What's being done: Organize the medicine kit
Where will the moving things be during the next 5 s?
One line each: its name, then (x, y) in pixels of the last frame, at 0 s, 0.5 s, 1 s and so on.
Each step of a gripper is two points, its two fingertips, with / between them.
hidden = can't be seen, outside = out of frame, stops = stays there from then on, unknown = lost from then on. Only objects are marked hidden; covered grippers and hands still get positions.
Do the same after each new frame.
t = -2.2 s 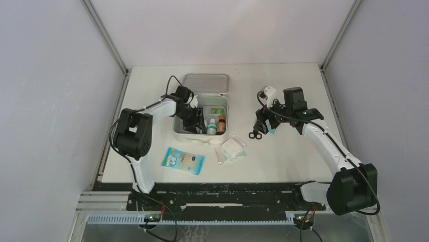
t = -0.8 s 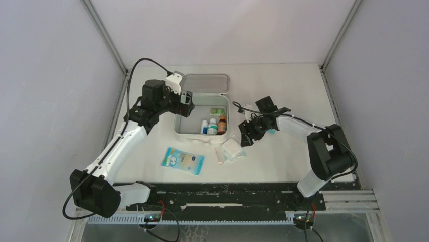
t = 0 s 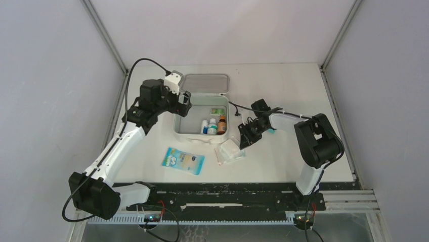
white gauze packet: (230, 148) (232, 146) (242, 144) (245, 146) (246, 148) (246, 148) (246, 148) (242, 144) (215, 131) (193, 122) (191, 123)
robot's left gripper: (174, 96)/(191, 104) (171, 95)/(188, 103) (187, 97)/(198, 107) (210, 112)/(215, 126) (232, 132)/(233, 147) (238, 135)/(239, 147) (241, 145)/(241, 149) (239, 146)/(239, 147) (222, 129)/(222, 129) (187, 110)/(187, 111) (184, 116)/(184, 117)
robot's right gripper: (240, 148)/(242, 147) (242, 143)/(242, 143) (249, 138)/(249, 138) (247, 140)/(247, 140) (248, 142)/(248, 142) (250, 142)/(250, 142) (251, 141)/(251, 141) (254, 138)/(255, 136) (259, 129)/(261, 127) stops

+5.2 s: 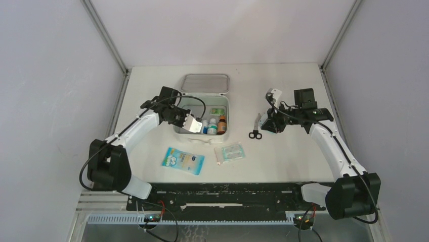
robot's left gripper: (185, 117)/(185, 118) (183, 120)/(182, 123) (182, 120)/(178, 129) (180, 118)/(175, 130) (182, 105)/(185, 119) (171, 90)/(186, 105) (175, 97)/(189, 111) (182, 98)/(195, 112) (197, 105)/(208, 118) (232, 107)/(243, 118) (247, 116)/(256, 124)
robot's right gripper: (261, 127)/(263, 125) (262, 127)/(263, 125) (262, 127)/(263, 126) (261, 128)/(263, 126) (262, 127)/(265, 124) (261, 128)/(273, 117) (253, 137)/(263, 129) (249, 138)/(258, 131) (246, 143)/(253, 138) (261, 126)/(268, 123) (279, 117)/(288, 117)

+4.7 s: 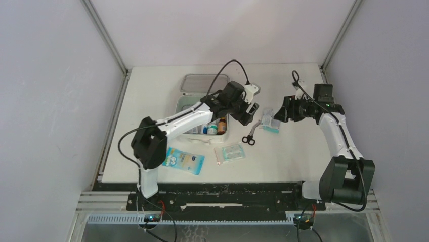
black-handled scissors: (251, 134) (251, 134) (251, 134) (248, 134) (242, 130) (228, 112) (202, 104) (190, 108) stops
robot's left gripper: (241, 110)/(252, 120) (249, 120)/(257, 127) (254, 126)/(259, 131) (255, 127)/(257, 129) (254, 126)/(255, 127) (252, 108)/(253, 109) (208, 100)/(208, 101) (201, 108)/(201, 109) (199, 114)/(199, 115) (200, 110)/(200, 111) (201, 110)/(200, 111)
robot's right gripper: (274, 117)/(282, 116) (280, 117)/(288, 117) (280, 117)/(288, 117) (281, 117)/(289, 116) (282, 116)/(290, 116) (285, 114)/(293, 114) (284, 114)/(291, 113) stops

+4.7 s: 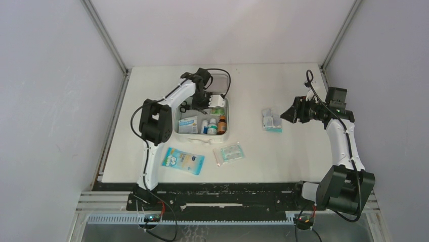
robot's left gripper: (201, 109)/(200, 110) (201, 108)/(200, 113) (197, 90)/(199, 104) (184, 105)/(191, 123) (178, 144)/(181, 161) (177, 140)/(181, 157) (176, 134)/(182, 152) (175, 132)/(182, 150) (182, 127)/(187, 144) (187, 123)/(192, 141) (186, 118)/(193, 137)
robot's right gripper: (281, 116)/(288, 114) (281, 116)/(288, 114) (280, 118)/(290, 116) (264, 127)/(273, 120) (241, 150)/(246, 139) (238, 152)/(243, 143) (236, 152)/(241, 145) (237, 150)/(238, 149) (239, 143)/(239, 143) (242, 146)/(245, 144) (237, 149)/(242, 143)

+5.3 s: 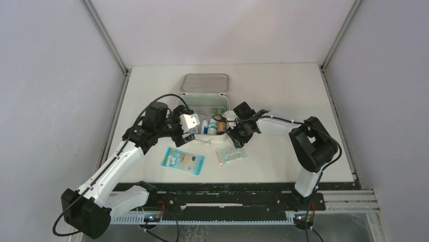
zip bag of pale green bandages: (231, 154) (230, 156) (231, 148) (229, 144) (226, 141) (214, 132) (192, 123) (190, 126) stops
robot's left gripper: (186, 118)/(192, 136) (186, 118)/(193, 136) (200, 124)/(204, 142) (224, 126)/(225, 143) (230, 137)/(230, 141) (219, 132)/(219, 132) (193, 114)/(193, 114) (194, 123)/(194, 123) (194, 128)/(194, 129) (192, 118)/(194, 124) (192, 112)/(195, 122)
robot's right gripper: (236, 147)/(240, 142) (238, 145)/(238, 145) (236, 141)/(236, 141) (235, 140)/(235, 140) (235, 137)/(235, 137) (239, 134)/(240, 126) (245, 129)/(247, 121) (247, 128)/(250, 121) (247, 129)/(250, 122) (247, 128)/(250, 122) (255, 121)/(261, 113)

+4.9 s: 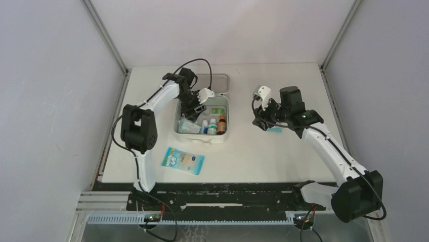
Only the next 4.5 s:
clear bag of white sachets: hidden hidden (270, 118) (269, 119) (263, 117) (252, 112) (237, 112) (235, 117) (237, 120) (233, 119)
robot's left gripper: (192, 112)/(195, 121) (189, 120)/(194, 130) (186, 112)/(194, 122) (186, 103)/(195, 114) (184, 101)/(195, 114) (187, 99)/(198, 112) (212, 93)/(219, 103) (225, 96)/(228, 104) (231, 111)/(231, 119) (230, 119)/(229, 120)
robot's right gripper: (253, 122)/(258, 115) (269, 116)/(278, 111) (272, 118)/(282, 115) (271, 120)/(278, 118) (269, 120)/(269, 120) (257, 110)/(257, 110) (238, 110)/(238, 110) (234, 111)/(234, 111) stops

